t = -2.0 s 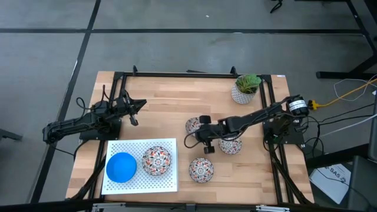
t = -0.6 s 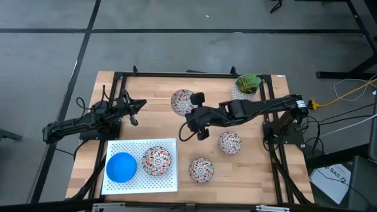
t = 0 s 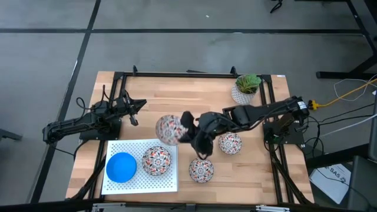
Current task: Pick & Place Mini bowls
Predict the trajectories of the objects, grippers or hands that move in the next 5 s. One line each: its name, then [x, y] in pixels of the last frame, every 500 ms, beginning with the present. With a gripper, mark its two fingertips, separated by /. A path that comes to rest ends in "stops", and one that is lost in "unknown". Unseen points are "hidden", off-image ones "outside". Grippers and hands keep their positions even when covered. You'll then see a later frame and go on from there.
patterned mini bowl: [170, 130] [167, 145] [163, 157] [158, 160] [157, 159] stops
robot's right gripper: [179, 140]/[179, 140] [178, 153]/[178, 153] [176, 164]/[176, 163] [170, 167]/[170, 167] [169, 164]/[168, 164] [169, 164]/[168, 163] [167, 164]/[166, 164] [167, 165]/[166, 164] [166, 165]/[164, 162] [165, 162]/[160, 157] [169, 160]/[166, 156]

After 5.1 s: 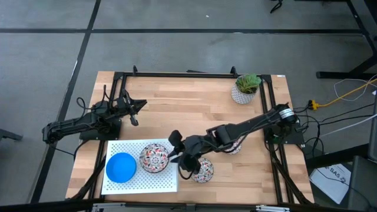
patterned mini bowl: [230, 143] [230, 143] hidden [230, 143] [230, 143] [230, 142] [230, 142] [221, 140] [210, 135] [202, 125] [197, 113]
robot's right gripper: [171, 160]/[168, 156] [188, 160]/[186, 155] [197, 159]/[198, 154] [212, 153]/[215, 149] [219, 153]/[222, 149] [223, 151]/[225, 148] [224, 150]/[224, 149] [215, 151]/[215, 151] [206, 145]/[206, 145] [199, 138]/[199, 138] [194, 124]/[194, 124]

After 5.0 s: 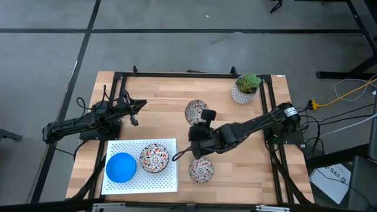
patterned mini bowl: [197, 113] [183, 114] [166, 126] [161, 139] [160, 146] [160, 150] [160, 150] [160, 152] [158, 154] [156, 156] [154, 156]
robot's right gripper: [194, 124]/[194, 124] [183, 125]/[183, 124] [170, 136]/[170, 136] [166, 149]/[166, 148] [168, 156]/[168, 156] [168, 159]/[168, 159] [168, 159]/[167, 159] [169, 160]/[168, 159] [168, 163]/[167, 160] stops

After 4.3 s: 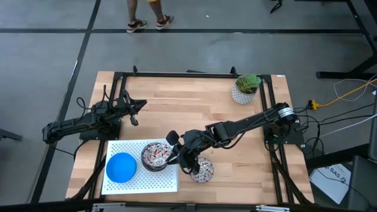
patterned mini bowl: [201, 170] [201, 170] [201, 170] [201, 170] [201, 170] [201, 170] [201, 170] [201, 170] [200, 168] [201, 164] [205, 157]
robot's right gripper: [168, 163]/[166, 160] [166, 163]/[165, 160] [167, 163]/[166, 161] [176, 177]/[175, 175] [183, 182]/[183, 178] [188, 182]/[189, 175] [193, 181]/[195, 174] [195, 183]/[197, 176] [196, 180]/[197, 177] [197, 176]/[197, 175] [202, 169]/[203, 168]

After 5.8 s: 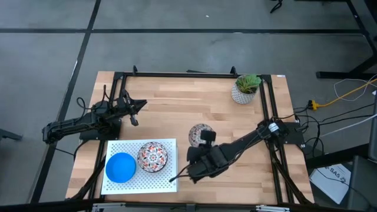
patterned mini bowl: [201, 137] [194, 124] [179, 123] [169, 134] [160, 145] [153, 152] [153, 155] stops
robot's right gripper: [199, 148]/[199, 148] [193, 135]/[193, 134] [181, 134]/[181, 134] [170, 136]/[170, 135] [162, 150]/[162, 150] [164, 165]/[163, 165] [164, 166]/[163, 166] [163, 166]/[161, 164] [163, 170]/[161, 168] [160, 174]/[158, 172] [158, 168]/[157, 166]

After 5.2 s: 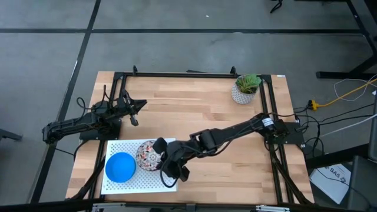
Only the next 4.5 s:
robot's right gripper: [157, 167]/[157, 166] [158, 168]/[156, 165] [163, 170]/[161, 167] [187, 169]/[187, 169] [198, 160]/[198, 159] [222, 138]/[222, 137] [242, 140]/[242, 139] [241, 140]/[241, 139] [238, 132]/[237, 130] [238, 132]/[237, 130]

